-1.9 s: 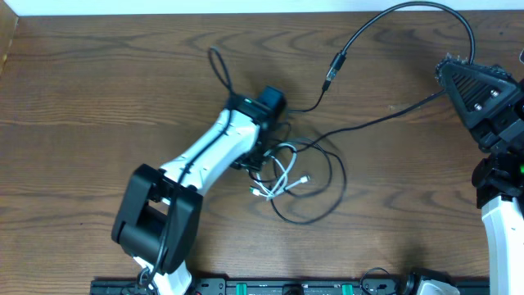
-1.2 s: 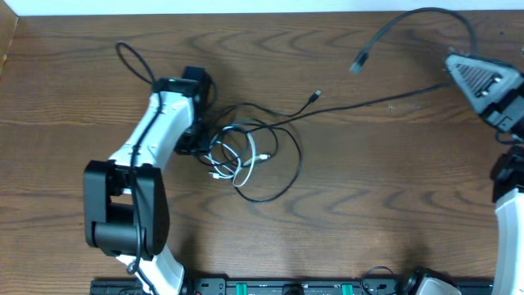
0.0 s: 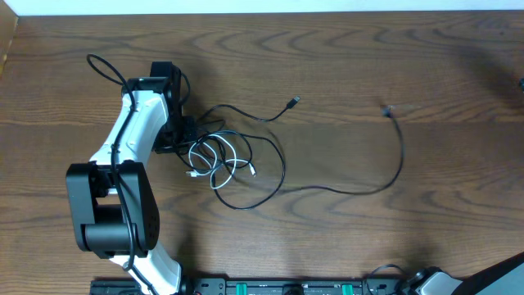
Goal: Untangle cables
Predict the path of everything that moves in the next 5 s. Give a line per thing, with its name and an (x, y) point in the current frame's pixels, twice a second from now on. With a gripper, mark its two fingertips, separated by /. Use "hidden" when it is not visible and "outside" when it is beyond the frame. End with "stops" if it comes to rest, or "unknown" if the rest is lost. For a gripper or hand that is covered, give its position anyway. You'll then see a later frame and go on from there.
white cable: (218, 160) (221, 159) (228, 161) (243, 171) (241, 172) (240, 171) (241, 170) (247, 165) (268, 161) (291, 163) (309, 174)
long black cable: (231, 146) (231, 144) (235, 145) (248, 152) (248, 153) (247, 153) (248, 155) (249, 162) (265, 167) (279, 168) (265, 173)
black USB cable: (299, 164) (299, 166) (300, 170) (305, 179) (305, 179) (305, 179) (306, 178) (310, 174) (323, 176) (341, 182) (355, 181)
robot's left gripper: (181, 146)/(183, 145) (184, 113)/(187, 113) (202, 111)/(204, 111) (226, 117)/(228, 117) (224, 119)/(227, 120) (218, 118)/(220, 119) (223, 123)/(225, 123) (220, 125)/(223, 125) (215, 125)/(218, 126) (197, 126)/(200, 126) (163, 127)/(165, 127)
robot's right gripper: outside/(522, 78) (456, 75)/(452, 67) (362, 107)/(354, 85) (290, 136)/(280, 126) (283, 71)/(289, 81) (277, 121)/(297, 105) (253, 182)/(265, 148) (286, 161)/(286, 161) (352, 162)/(352, 162) (412, 163)/(412, 163) (434, 165)/(434, 165)

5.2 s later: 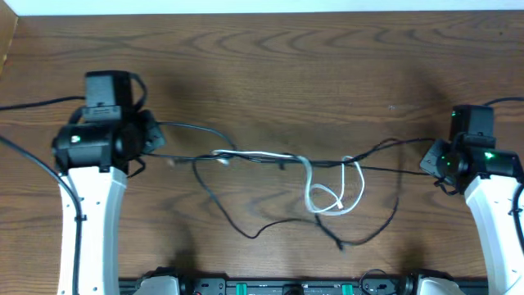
white cable: (315, 178) (292, 179) (270, 179) (267, 181) (277, 184) (280, 193) (282, 203) (292, 202) (307, 193) (318, 193) (329, 195)
long black cable: (258, 176) (249, 180) (239, 183) (240, 185) (247, 188) (255, 193) (263, 197) (269, 198) (273, 197) (270, 193) (265, 188)
black USB cable: (360, 180) (348, 187) (336, 194) (333, 201) (335, 208) (339, 214) (342, 220) (348, 223) (355, 223) (351, 218) (344, 213)
robot's left gripper: (140, 132)/(142, 131) (112, 142)/(115, 141) (129, 135)/(132, 134) (158, 127)/(160, 126) (207, 125)/(209, 126) (237, 133)/(239, 134) (246, 131)/(248, 132) (227, 128)/(230, 129) (202, 125)/(205, 125) (198, 124)/(201, 125) (179, 125)/(183, 125)
robot's right gripper: (441, 165)/(441, 165) (432, 158)/(443, 164) (382, 144)/(416, 149) (340, 161)/(363, 145) (304, 183)/(322, 155) (285, 198)/(297, 160) (275, 208)/(281, 183) (280, 196)/(280, 196) (299, 176)/(299, 176) (316, 182)/(316, 182) (341, 173)/(341, 173)

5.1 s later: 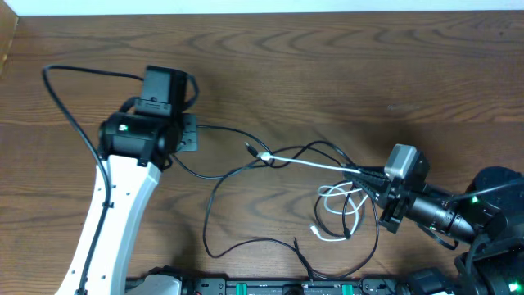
white cable: (331, 195) (330, 192) (327, 184) (330, 183) (329, 176) (326, 178) (323, 184) (320, 186) (314, 171) (318, 169) (349, 158)
long black cable: (264, 187) (258, 184) (252, 182) (254, 181) (266, 184) (271, 184) (275, 184) (278, 183) (280, 179) stops
black USB cable: (342, 211) (335, 207) (329, 204) (330, 203) (328, 195) (324, 194) (320, 197) (317, 197) (316, 193) (319, 191) (342, 178)
robot's left gripper: (172, 126)/(176, 126) (153, 131)/(162, 130) (142, 131)/(152, 130) (148, 135)/(157, 133) (198, 124)/(204, 124) (201, 124)/(206, 124) (206, 119)/(211, 119) (233, 116)/(238, 117) (249, 110)/(254, 110) (223, 120)/(229, 120) (195, 126)/(198, 126)
robot's right gripper: (345, 170)/(345, 170) (348, 160)/(348, 160) (348, 159)/(348, 159) (349, 156)/(349, 156) (335, 132)/(335, 132) (335, 137)/(335, 137) (332, 144)/(332, 144) (317, 149)/(317, 149) (309, 138)/(309, 138) (311, 143)/(311, 143) (364, 107)/(364, 107)

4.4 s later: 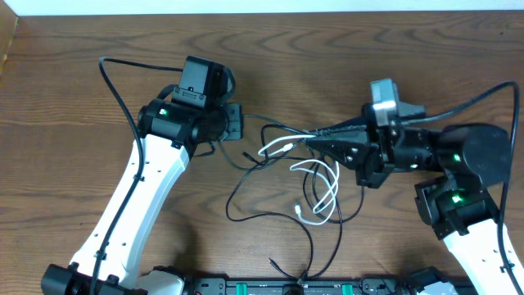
white cable: (311, 171) (343, 160) (375, 148) (350, 151) stops
long black cable: (278, 180) (279, 179) (280, 179) (282, 179) (288, 182) (292, 189) stops
black USB cable: (314, 193) (337, 181) (360, 168) (364, 184) (375, 181) stops
robot's left gripper: (233, 117)/(238, 117) (196, 126)/(199, 126) (195, 125)/(197, 125) (195, 123)/(198, 123) (232, 122)/(234, 123) (269, 132)/(270, 133) (272, 133)/(273, 134) stops
robot's right gripper: (309, 140)/(309, 140) (349, 115)/(349, 115) (416, 93)/(416, 93) (412, 107)/(426, 101) (390, 126)/(407, 112) (342, 152)/(354, 126) (307, 168)/(315, 145) (297, 175)/(305, 151) (293, 179)/(302, 154) (286, 187)/(294, 161) (286, 188)/(294, 161)

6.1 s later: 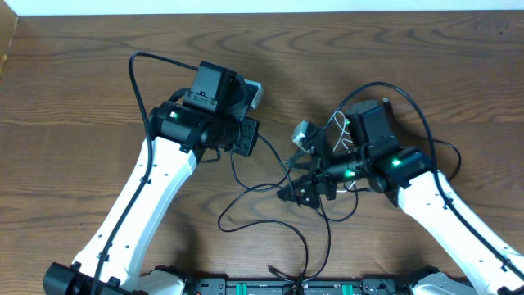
long black cable: (291, 189) (288, 190) (287, 189) (284, 186) (281, 185) (280, 183) (280, 182) (280, 182) (281, 182) stops
robot's left gripper: (254, 130)/(256, 131) (254, 131)/(255, 132) (257, 128)/(259, 130) (266, 121)/(267, 122) (267, 113)/(269, 114) (274, 113)/(275, 114) (275, 112)/(276, 114) (273, 112)/(275, 113) (272, 111)/(273, 112) (253, 104)/(255, 104) (241, 105)/(243, 105)
robot's right gripper: (278, 194)/(286, 167) (268, 202)/(277, 169) (266, 197)/(270, 159) (262, 202)/(264, 173) (258, 200)/(259, 176) (254, 195)/(254, 174) (252, 183)/(252, 183) (253, 186)/(253, 178) (264, 182)/(269, 159) (289, 165)/(300, 144) (305, 171)/(321, 157)

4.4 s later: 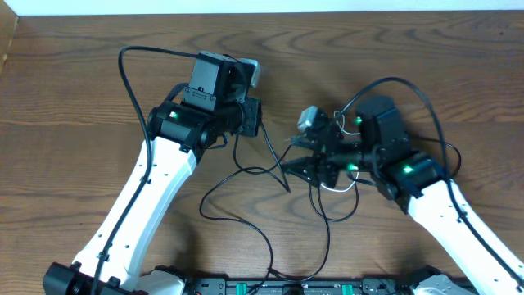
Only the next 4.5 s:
white cable: (348, 152) (348, 152) (348, 152) (348, 152) (349, 151) (350, 150) (350, 144) (374, 148) (436, 176) (497, 204)
long black cable: (282, 180) (281, 178) (274, 174) stops
robot's left gripper: (257, 105)/(259, 105) (247, 103)/(249, 103) (194, 102)/(197, 101) (174, 112)/(196, 107) (174, 114)/(197, 108) (174, 116)/(197, 111) (174, 116)/(196, 111) (174, 118)/(196, 113) (173, 119)/(196, 114) (173, 125)/(196, 120)
robot's right gripper: (284, 166)/(293, 144) (301, 172)/(315, 156) (322, 163)/(347, 150) (324, 162)/(350, 151) (331, 156)/(358, 146) (327, 141)/(352, 133) (336, 140)/(336, 140) (366, 103)/(366, 103) (479, 103)/(479, 103) outside

